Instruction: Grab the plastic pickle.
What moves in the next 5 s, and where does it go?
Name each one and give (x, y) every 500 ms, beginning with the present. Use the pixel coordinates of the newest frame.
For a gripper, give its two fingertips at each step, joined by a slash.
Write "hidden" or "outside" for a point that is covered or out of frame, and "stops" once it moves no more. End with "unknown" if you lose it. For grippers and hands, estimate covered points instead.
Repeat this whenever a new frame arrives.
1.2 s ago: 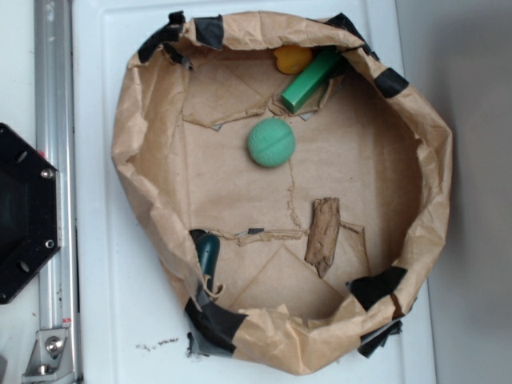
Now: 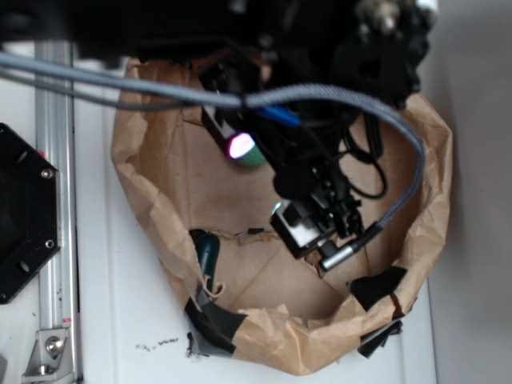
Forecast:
dark green plastic pickle: (206, 268) hidden hidden hidden (200, 250) (215, 225) (230, 194) (233, 215) (243, 245) (266, 254) (289, 262)
black robot gripper: (242, 147)/(279, 210) (214, 183)/(249, 233) (187, 219)/(219, 255) (182, 237)/(206, 264) (189, 234)/(211, 260) (206, 209)/(228, 234) (220, 182)/(244, 206) (234, 196)/(256, 222) (238, 200)/(265, 239) (213, 173)/(253, 236) (220, 187)/(259, 250)

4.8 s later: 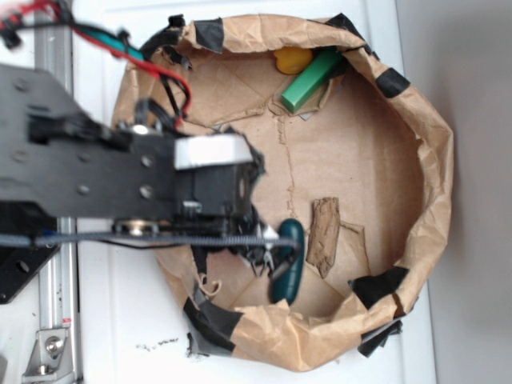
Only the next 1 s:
black robot gripper: (210, 178)/(250, 242) (235, 202)/(273, 264) (260, 226)/(297, 286)

